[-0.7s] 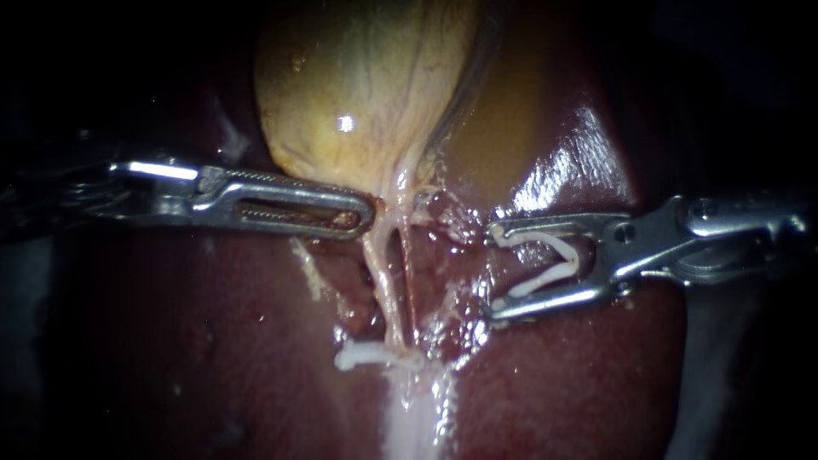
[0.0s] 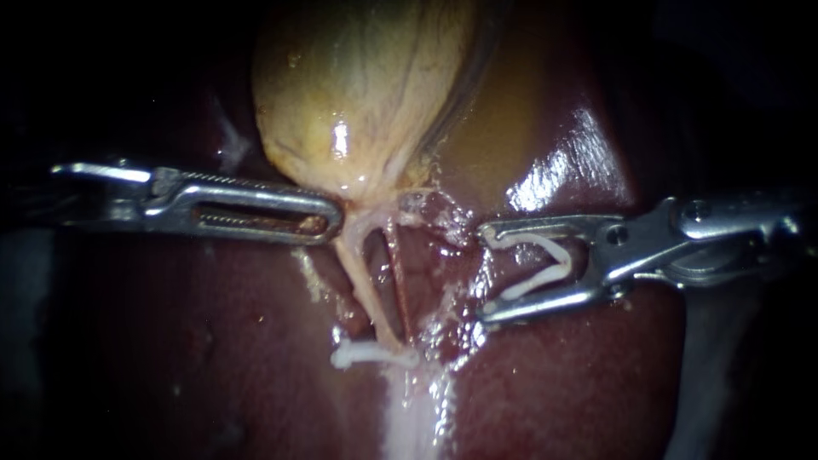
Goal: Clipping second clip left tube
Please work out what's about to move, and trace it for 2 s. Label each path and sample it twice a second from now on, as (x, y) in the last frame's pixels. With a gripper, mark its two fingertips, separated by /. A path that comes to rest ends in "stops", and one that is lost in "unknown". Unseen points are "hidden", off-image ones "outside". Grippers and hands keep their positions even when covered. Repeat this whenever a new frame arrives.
white surgical clip: (529, 266) (446, 297) (392, 336) (367, 355) (362, 352)
left gripper: (340, 222)/(343, 216) (347, 227)/(350, 220) (351, 228)/(354, 223) stops
right gripper: (483, 233)/(482, 314) (401, 265)/(394, 348) (358, 302)/(341, 381) (331, 339)/(319, 381) (321, 349)/(316, 366)

